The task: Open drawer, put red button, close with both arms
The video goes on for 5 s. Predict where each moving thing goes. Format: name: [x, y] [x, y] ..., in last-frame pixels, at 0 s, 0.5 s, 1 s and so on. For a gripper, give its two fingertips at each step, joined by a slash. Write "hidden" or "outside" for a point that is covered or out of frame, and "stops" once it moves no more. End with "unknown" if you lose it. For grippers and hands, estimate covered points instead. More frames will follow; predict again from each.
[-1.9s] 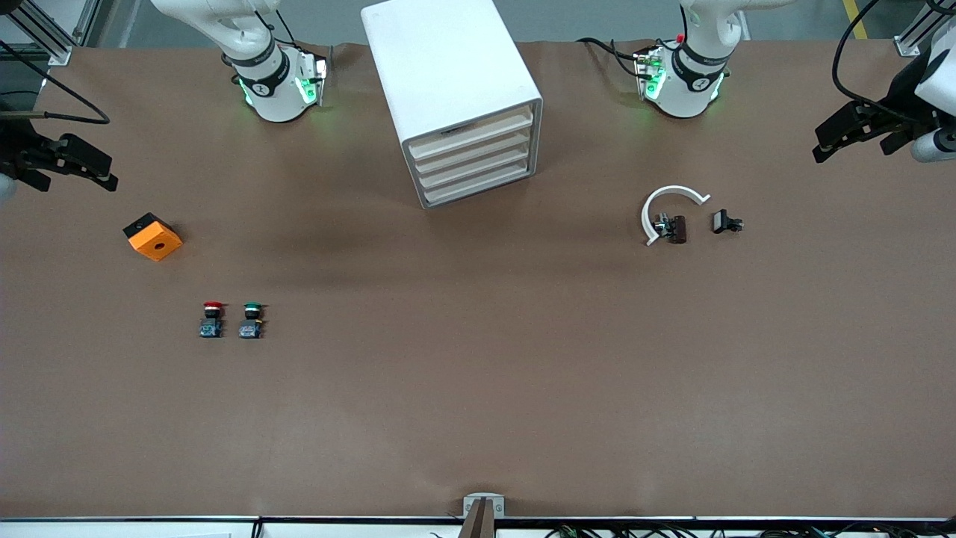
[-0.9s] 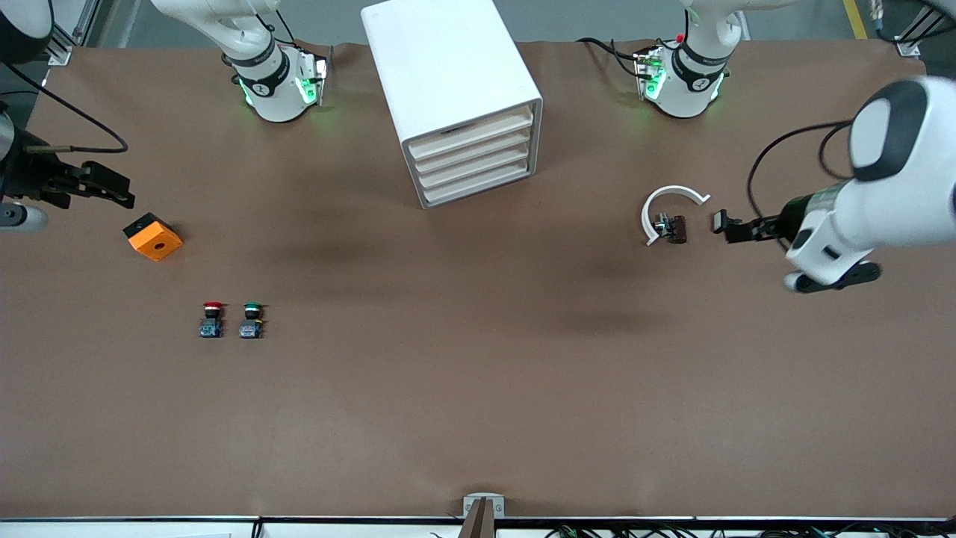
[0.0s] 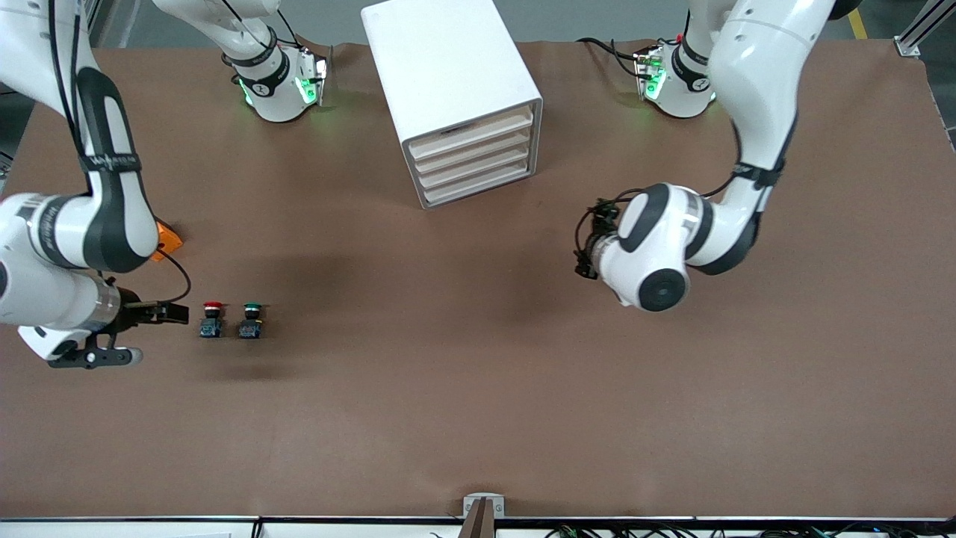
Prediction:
red push button: [212, 320] [212, 320] [212, 320] [212, 320] [209, 316] [200, 295] [243, 250] [326, 215] [409, 201] [475, 190] [483, 193]
white drawer: [459, 112] [459, 112] [459, 112] [459, 112] [460, 116] [470, 139] [479, 162] [484, 173] stops
robot's left gripper: [579, 250]/[592, 211] [516, 218]/[516, 182] [491, 179]/[489, 157] [482, 163]/[480, 147] [479, 149]/[478, 145] [486, 163]/[485, 158] [503, 203]/[502, 198] [514, 229]/[511, 210] [585, 288]/[580, 251] [651, 297]/[655, 252] [658, 294]/[685, 253]
robot's right gripper: [138, 320]/[184, 318] [160, 343]/[202, 339] [180, 334]/[220, 331] [189, 324]/[227, 321] [201, 325]/[218, 323] [185, 311]/[204, 309] [220, 252]/[241, 256] [337, 197]/[355, 208] [440, 187]/[452, 202] [466, 184]/[475, 200] [474, 184]/[484, 199]

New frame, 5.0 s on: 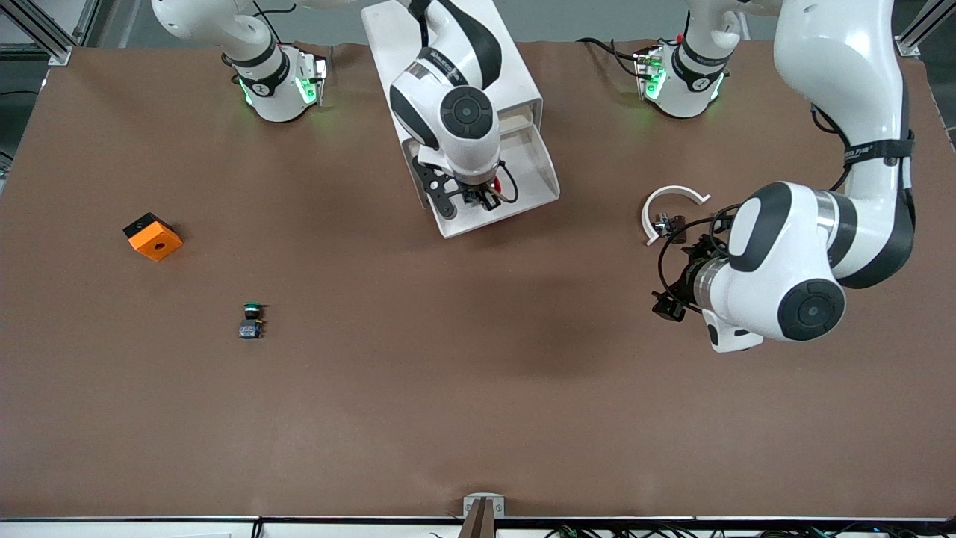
white drawer: [484, 173] [484, 173] [484, 173] [475, 153] [466, 131] [459, 114] stops
robot's left gripper: [657, 294]/[683, 253] [629, 285]/[667, 255] [554, 261]/[593, 243] [499, 233]/[537, 221] [473, 198]/[511, 188] [463, 179]/[501, 169] [461, 182]/[497, 168] [552, 273]/[588, 249] [668, 279]/[711, 252] [768, 249]/[823, 231] [807, 187]/[873, 176]
robot's right gripper: [473, 184]/[483, 199] [475, 181]/[489, 203] [381, 140]/[413, 180] [208, 166]/[256, 187] [140, 189]/[190, 195] [103, 186]/[156, 188] [63, 179]/[119, 180] [49, 179]/[110, 181] [40, 181]/[102, 184] stops

